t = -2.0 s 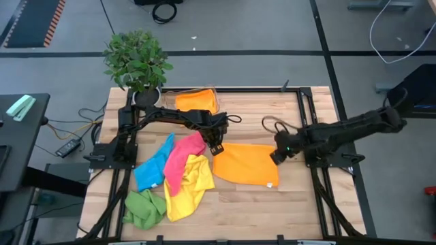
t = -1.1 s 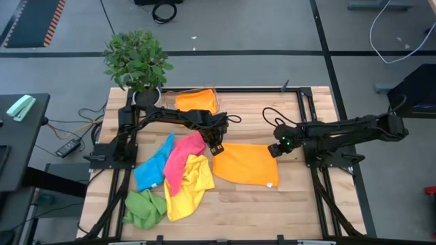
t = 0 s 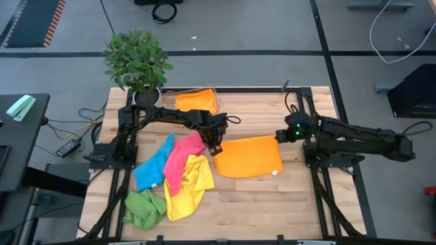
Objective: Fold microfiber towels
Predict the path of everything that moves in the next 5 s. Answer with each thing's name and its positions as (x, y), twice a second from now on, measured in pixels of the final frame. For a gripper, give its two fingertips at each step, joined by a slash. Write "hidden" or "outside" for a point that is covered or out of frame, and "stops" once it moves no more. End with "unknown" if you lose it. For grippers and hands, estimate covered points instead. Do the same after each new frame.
orange microfiber towel: (248, 157) (249, 151) (250, 149) (250, 149) (249, 149) (247, 135) (247, 139) (249, 169) (252, 180) (252, 184) (252, 184)
robot's left gripper: (215, 146)/(215, 146) (216, 147)/(216, 147) (218, 149)/(219, 149) (218, 149)/(218, 149) (218, 149)/(218, 150) (222, 142)/(222, 142) (218, 142)/(218, 142) (210, 176)/(210, 176) (215, 175)/(215, 176) (222, 169)/(222, 174) (227, 184)/(227, 184)
robot's right gripper: (276, 138)/(276, 138) (273, 131)/(273, 131) (269, 126)/(270, 126) (265, 125)/(271, 123) (260, 127)/(264, 126) (261, 110)/(261, 110) (272, 140)/(272, 140) (275, 185)/(275, 185) (279, 208)/(279, 207) (284, 213)/(285, 208) (276, 176)/(276, 176)

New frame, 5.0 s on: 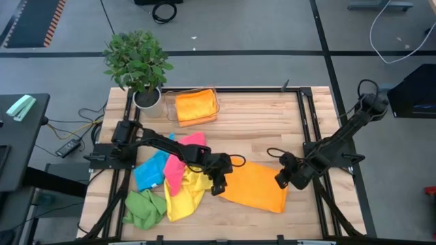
orange microfiber towel: (252, 184) (252, 184) (252, 184) (252, 185) (253, 185) (256, 186) (256, 181) (253, 174) stops
robot's left gripper: (227, 184)/(227, 184) (227, 181)/(228, 187) (227, 181)/(228, 187) (227, 181)/(228, 187) (227, 181)/(228, 187) (227, 182)/(227, 187) (240, 188)/(239, 193) (234, 184)/(235, 186) (239, 164)/(239, 164) stops
robot's right gripper: (276, 176)/(276, 176) (286, 173)/(288, 171) (283, 173)/(287, 170) (282, 177)/(282, 177) (290, 182)/(290, 182) (291, 181)/(291, 181) (290, 177)/(291, 177) (283, 156)/(283, 156) (283, 157)/(286, 156) (283, 177)/(288, 175) (282, 188)/(288, 187)

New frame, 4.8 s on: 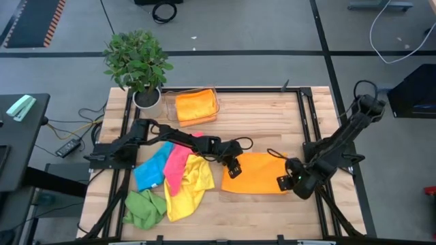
robot's left gripper: (238, 166)/(238, 166) (238, 166)/(238, 166) (238, 166)/(238, 166) (238, 165)/(238, 165) (237, 164)/(238, 165) (238, 165)/(238, 165) (238, 166)/(238, 166) (241, 152)/(242, 153) (235, 165)/(236, 165) (234, 167)/(234, 168) (230, 162)/(230, 163)
robot's right gripper: (283, 185)/(288, 184) (282, 189)/(289, 188) (284, 190)/(289, 189) (288, 192)/(289, 192) (292, 195)/(292, 195) (286, 183)/(291, 182) (281, 173)/(282, 172) (281, 160)/(281, 160) (275, 158)/(275, 158) (272, 149)/(272, 149) (257, 139)/(257, 139)

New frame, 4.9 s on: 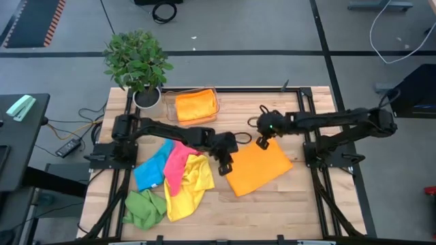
orange microfiber towel: (256, 165) (255, 165) (253, 167) (249, 165) (249, 164) (249, 164) (249, 167) (250, 170) (251, 173) stops
robot's left gripper: (233, 164)/(233, 164) (232, 164)/(232, 164) (229, 170)/(229, 170) (230, 181)/(231, 182) (237, 183)/(238, 184) (227, 184)/(227, 185) (227, 185)/(227, 185) (227, 184)/(227, 184) (226, 201)/(226, 202) (231, 203)/(231, 203) (234, 201)/(229, 207)
robot's right gripper: (258, 132)/(258, 132) (274, 165)/(274, 165) (282, 158)/(282, 158) (271, 135)/(271, 135) (266, 168)/(266, 168) (265, 189)/(265, 189) (261, 194)/(261, 194) (260, 197)/(260, 197) (268, 205)/(268, 205) (274, 213)/(274, 212) (276, 216)/(273, 209)

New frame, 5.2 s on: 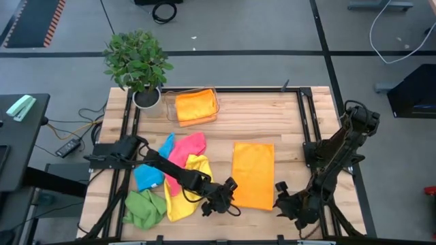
orange microfiber towel: (253, 176) (253, 176) (253, 176) (253, 176) (253, 176) (253, 177) (252, 185) (250, 188) (248, 182) stops
robot's left gripper: (235, 199)/(228, 206) (234, 201)/(231, 204) (232, 202)/(232, 202) (232, 202)/(232, 202) (232, 202)/(232, 202) (233, 201)/(232, 202) (236, 201)/(236, 201) (233, 200)/(233, 200) (232, 172)/(232, 173) (233, 163)/(233, 163) (230, 156)/(233, 161)
robot's right gripper: (277, 215)/(273, 207) (278, 212)/(274, 204) (277, 211)/(272, 203) (272, 212)/(268, 205) (272, 209)/(269, 204) (271, 208)/(271, 208) (273, 210)/(273, 210) (272, 203)/(272, 203) (270, 177)/(270, 177) (270, 168)/(270, 168) (271, 167)/(275, 165)

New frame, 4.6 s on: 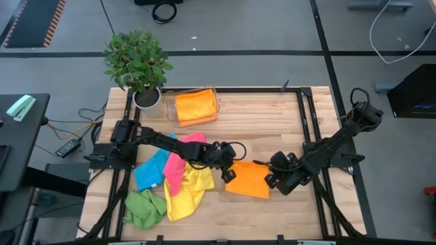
orange microfiber towel: (248, 179) (248, 179) (249, 178) (250, 176) (250, 176) (250, 168) (245, 149) stops
robot's left gripper: (233, 163)/(233, 163) (230, 156)/(233, 162) (232, 166)/(232, 167) (231, 165)/(232, 166) (237, 172)/(237, 172) (233, 169)/(233, 169) (233, 132)/(233, 132) (235, 148)/(235, 148) (231, 141)/(233, 143) (227, 131)/(232, 136) (229, 129)/(234, 135)
robot's right gripper: (270, 168)/(270, 168) (270, 167)/(274, 164) (266, 174)/(266, 174) (267, 165)/(267, 165) (268, 168)/(268, 168) (269, 166)/(269, 166) (262, 167)/(262, 167) (258, 143)/(259, 142) (262, 149)/(264, 148) (267, 159)/(269, 159) (262, 158)/(267, 159)

